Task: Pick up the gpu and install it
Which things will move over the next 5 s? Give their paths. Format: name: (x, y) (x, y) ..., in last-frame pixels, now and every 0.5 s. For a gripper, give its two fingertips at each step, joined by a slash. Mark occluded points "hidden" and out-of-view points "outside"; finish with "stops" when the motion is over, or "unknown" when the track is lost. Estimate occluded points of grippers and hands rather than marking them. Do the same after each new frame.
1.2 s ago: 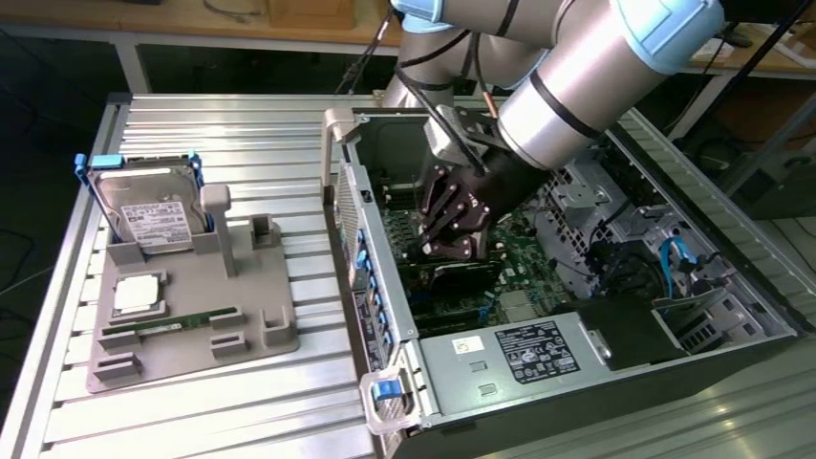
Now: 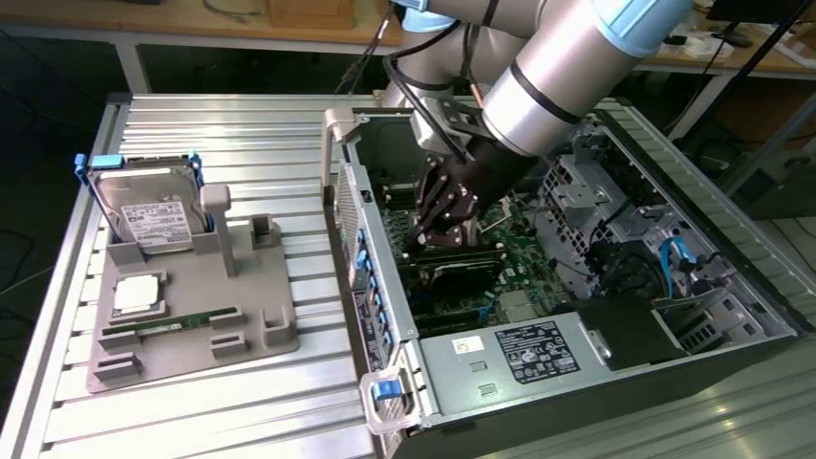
gripper: (410, 244)/(410, 245) (401, 246)/(401, 246) (397, 247)/(397, 247) (396, 245)/(396, 245) stops

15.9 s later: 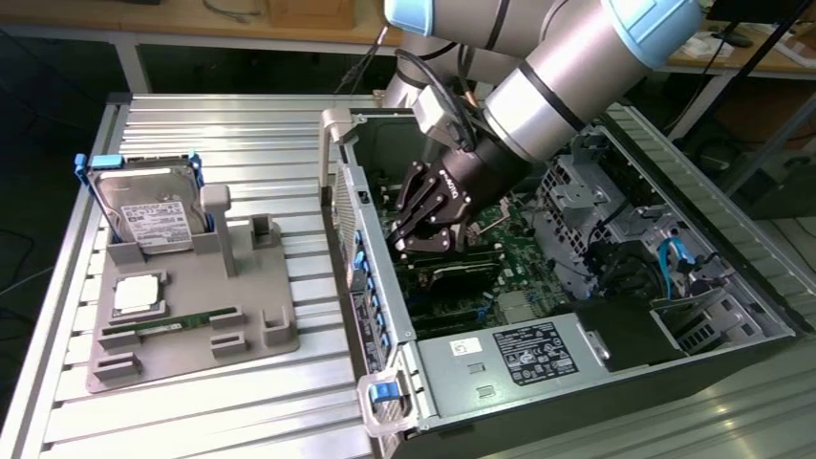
gripper: (384, 253)/(385, 253) (384, 253)/(384, 253) (384, 256)/(384, 257) (384, 256)/(384, 257) (384, 257)/(384, 257) (384, 257)/(384, 257) (384, 256)/(384, 257) (385, 249)/(385, 250) (386, 247)/(387, 248) (396, 251)/(396, 251) (408, 253)/(408, 254)

